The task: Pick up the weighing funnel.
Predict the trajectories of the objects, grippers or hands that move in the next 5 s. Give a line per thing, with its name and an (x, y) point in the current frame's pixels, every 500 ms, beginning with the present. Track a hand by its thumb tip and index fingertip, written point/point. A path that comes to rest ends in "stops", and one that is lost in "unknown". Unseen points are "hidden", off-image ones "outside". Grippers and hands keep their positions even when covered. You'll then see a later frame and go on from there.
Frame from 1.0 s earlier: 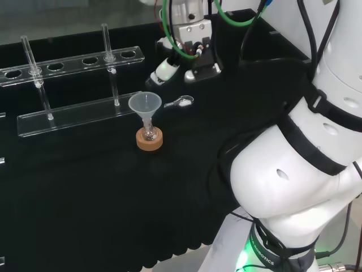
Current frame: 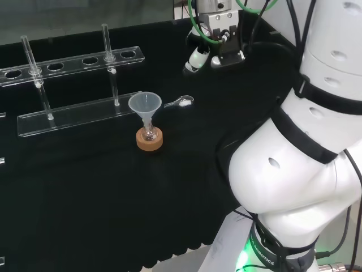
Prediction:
five-fingered robot hand: (186, 73)/(189, 43) (188, 86)/(191, 58) (183, 100)/(185, 75) (183, 103)/(183, 80) (182, 106)/(181, 85) (182, 109)/(180, 90) (183, 110)/(182, 93) (185, 110)/(184, 95) (185, 109)/(185, 96) (184, 110)/(184, 96) (183, 112)/(183, 97)

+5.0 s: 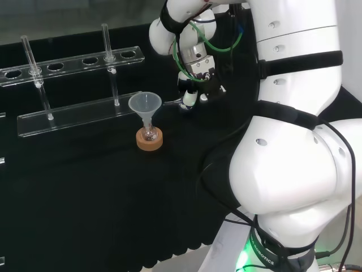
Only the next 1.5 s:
glass weighing funnel with white powder: (179, 103) (178, 101) (179, 96) (182, 87)
five-fingered robot hand: (183, 112)/(183, 97) (182, 110)/(182, 97) (183, 104)/(183, 91) (187, 96)/(186, 82)

